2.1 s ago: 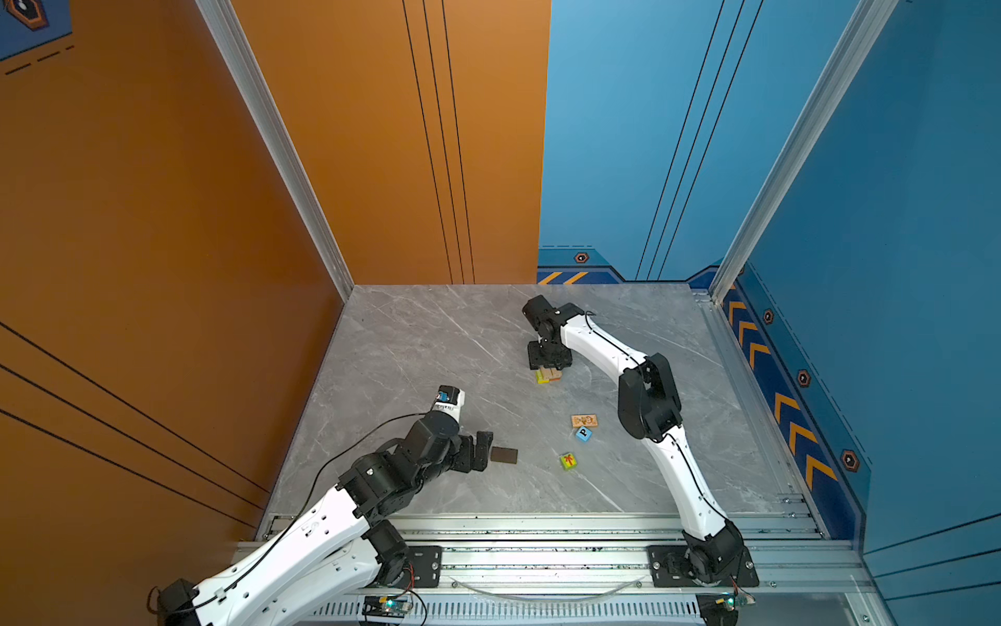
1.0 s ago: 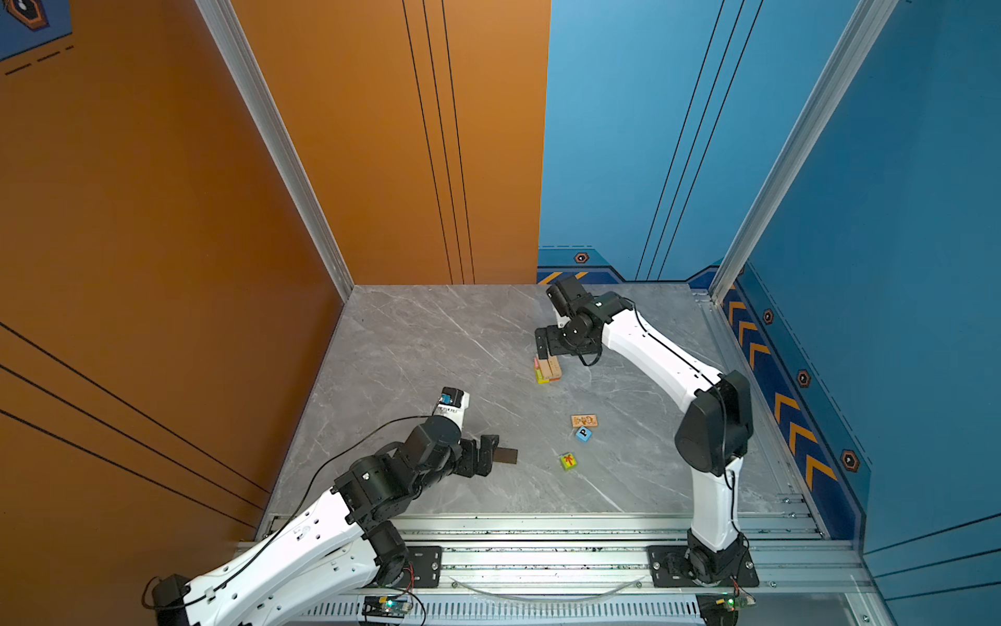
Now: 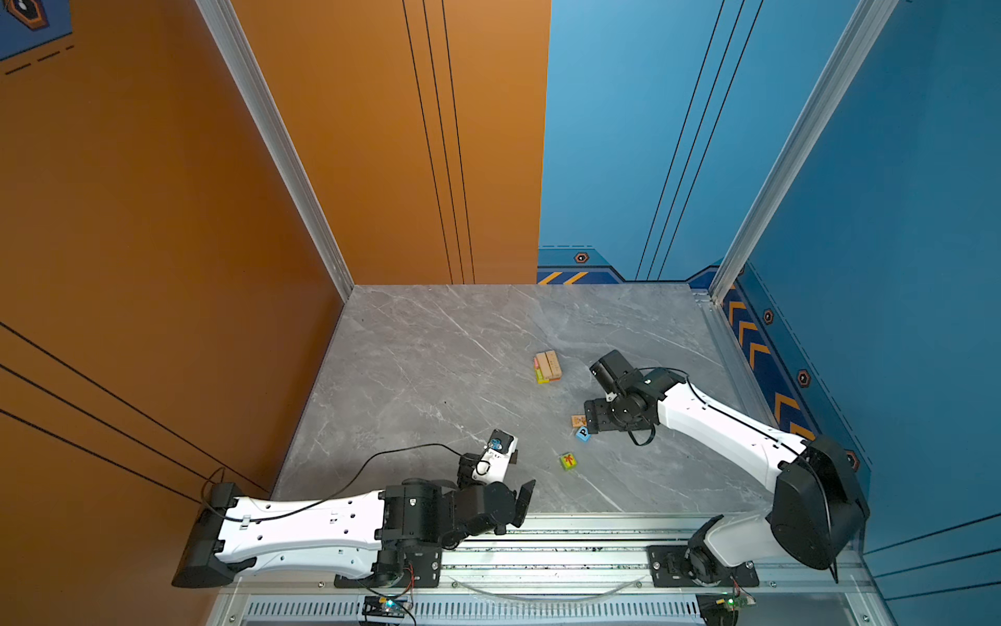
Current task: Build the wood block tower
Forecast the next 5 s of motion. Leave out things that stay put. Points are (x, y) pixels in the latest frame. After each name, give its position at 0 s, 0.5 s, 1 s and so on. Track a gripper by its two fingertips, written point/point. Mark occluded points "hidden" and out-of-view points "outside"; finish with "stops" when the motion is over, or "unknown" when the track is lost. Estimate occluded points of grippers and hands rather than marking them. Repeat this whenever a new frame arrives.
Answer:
robot's left gripper: (493, 460)/(534, 484) (496, 460)/(537, 484) (482, 454)/(523, 473) (469, 453)/(511, 469) (467, 454)/(508, 469) (466, 454)/(508, 469) (461, 450)/(502, 463) (453, 436)/(495, 444) (454, 432)/(495, 438) stops
robot's right gripper: (590, 423)/(626, 421) (582, 426)/(619, 425) (569, 422)/(605, 420) (563, 423)/(597, 420) (565, 426)/(594, 424) (568, 425)/(591, 423) (561, 400)/(584, 399) (546, 359)/(568, 357) (541, 360)/(562, 357) stops

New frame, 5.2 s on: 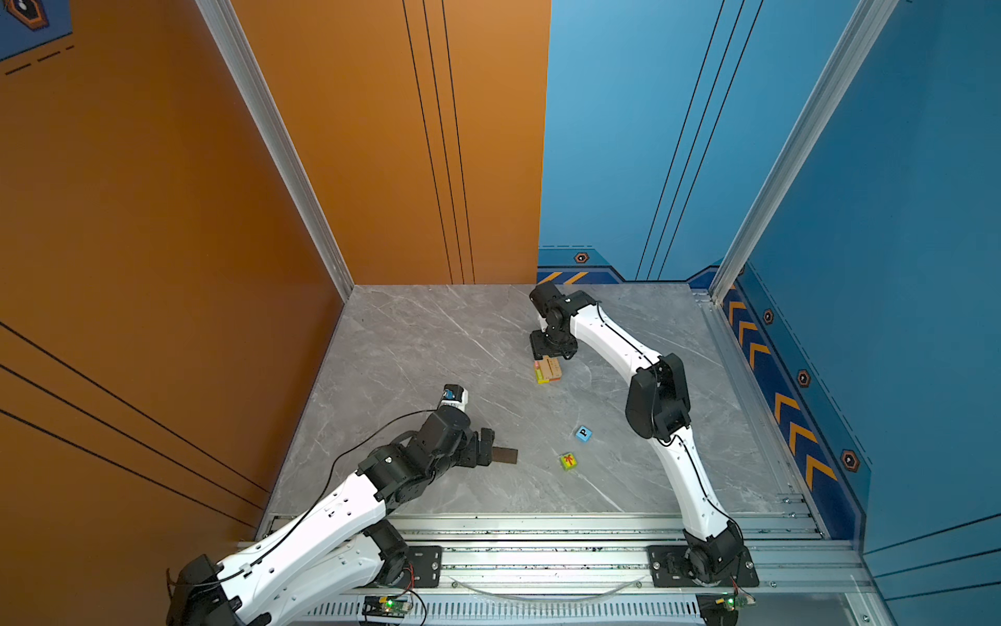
robot's left gripper: (453, 430)/(493, 435) (455, 429)/(495, 434) (455, 428)/(495, 433) (452, 447)/(492, 452) (456, 473)/(497, 484) (453, 482)/(494, 494) (447, 483)/(487, 494) stops
robot's right gripper: (536, 357)/(557, 354) (534, 358)/(558, 355) (532, 358)/(563, 352) (544, 366)/(580, 359) (542, 415)/(582, 406) (519, 447)/(556, 438) (495, 459)/(531, 452) (484, 460)/(520, 455) (487, 461)/(521, 457) stops

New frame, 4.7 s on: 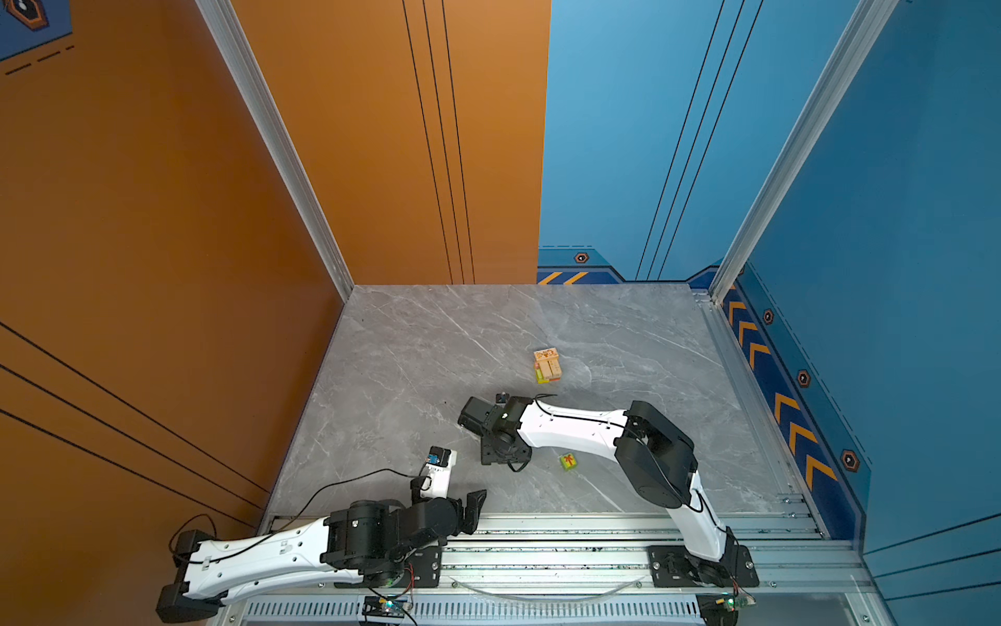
robot's left gripper: (446, 482)/(485, 494) (446, 482)/(485, 495) (444, 475)/(483, 489) (440, 467)/(481, 478) (447, 456)/(489, 465) (463, 435)/(504, 444) (462, 427)/(504, 433) (462, 424)/(503, 430) stops
robot's right gripper: (491, 456)/(515, 455) (492, 455)/(516, 454) (506, 448)/(530, 445) (516, 431)/(540, 429) (533, 407)/(557, 405) (544, 375)/(566, 372) (539, 369)/(561, 365) stops

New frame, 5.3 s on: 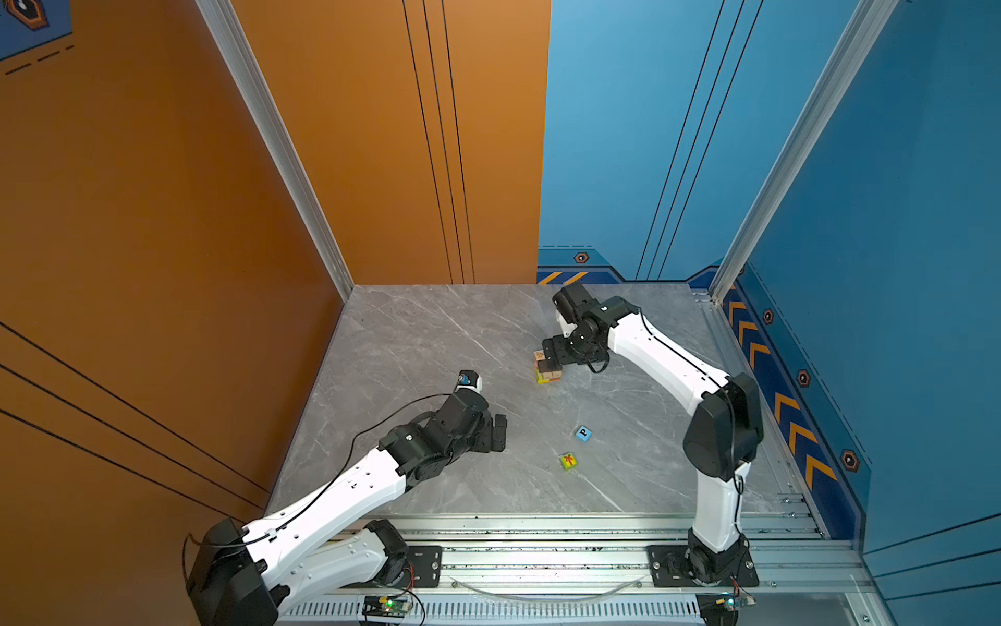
robot's left gripper: (466, 419)/(506, 424) (481, 452)/(522, 466) (484, 471)/(526, 487) (473, 468)/(515, 481) (471, 465)/(513, 476) (469, 466)/(511, 477) (462, 456)/(503, 464) (458, 438)/(499, 443) (461, 429)/(501, 433) stops
robot's right gripper: (548, 364)/(583, 358) (573, 424)/(604, 417) (571, 436)/(598, 428) (569, 442)/(592, 434) (571, 440)/(586, 435) (573, 439)/(583, 435) (566, 403)/(576, 400) (548, 365)/(558, 362) (545, 359)/(555, 356) stops

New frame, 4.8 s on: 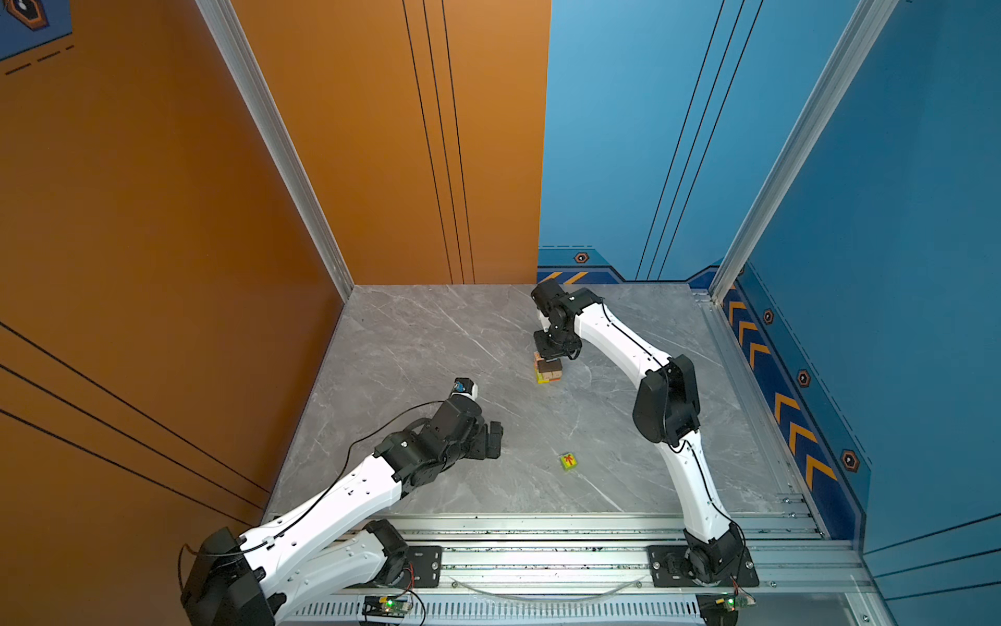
robot's left gripper: (462, 427)/(502, 431) (460, 426)/(500, 429) (460, 426)/(500, 429) (464, 426)/(503, 430) (474, 471)/(513, 489) (475, 482)/(515, 502) (471, 479)/(511, 497) (469, 478)/(510, 495) (468, 477)/(509, 493) (461, 467)/(502, 478) (462, 440)/(503, 447)
robot's right gripper: (545, 356)/(555, 354) (543, 358)/(554, 356) (538, 359)/(560, 354) (550, 352)/(572, 346) (563, 428)/(584, 420) (557, 453)/(577, 445) (555, 461)/(573, 453) (558, 464)/(573, 458) (560, 464)/(571, 460) (561, 424)/(573, 421) (559, 375)/(570, 373)

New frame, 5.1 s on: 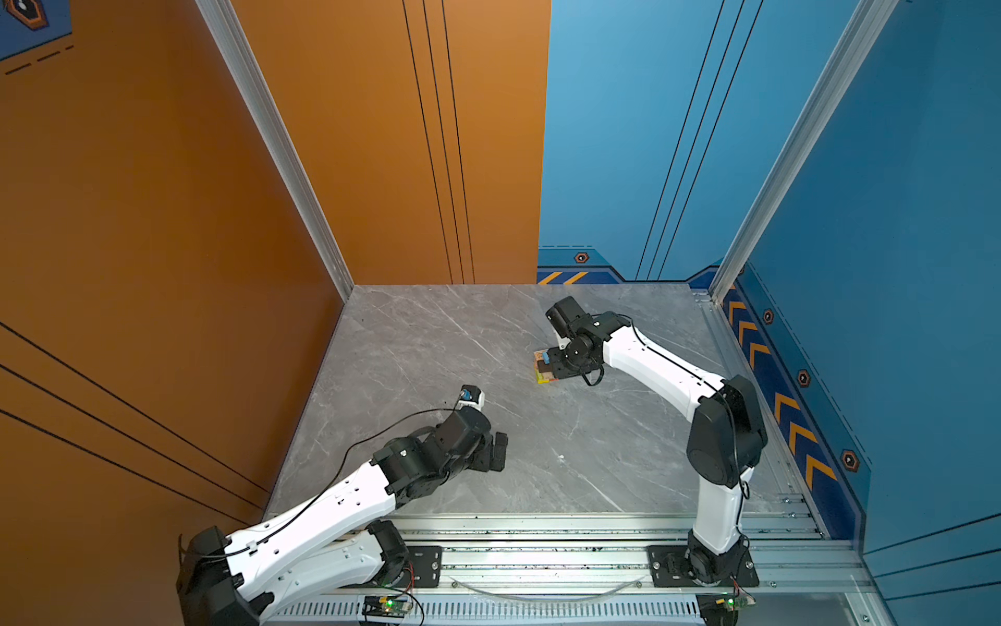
robot's left gripper: (465, 434)/(506, 441) (472, 416)/(512, 422) (466, 412)/(506, 416) (466, 413)/(505, 416) (467, 414)/(507, 416) (468, 412)/(507, 414) (468, 411)/(507, 413) (468, 410)/(506, 412) (467, 411)/(505, 412) (440, 403)/(482, 403) (400, 410)/(443, 406)
robot's right gripper: (557, 371)/(568, 369) (547, 353)/(557, 350) (544, 346)/(554, 344) (547, 348)/(557, 346) (546, 353)/(556, 351) (545, 352)/(555, 350) (545, 350)/(555, 348) (544, 351)/(554, 349) (534, 352)/(560, 346) (558, 334)/(596, 327) (639, 375)/(683, 376)

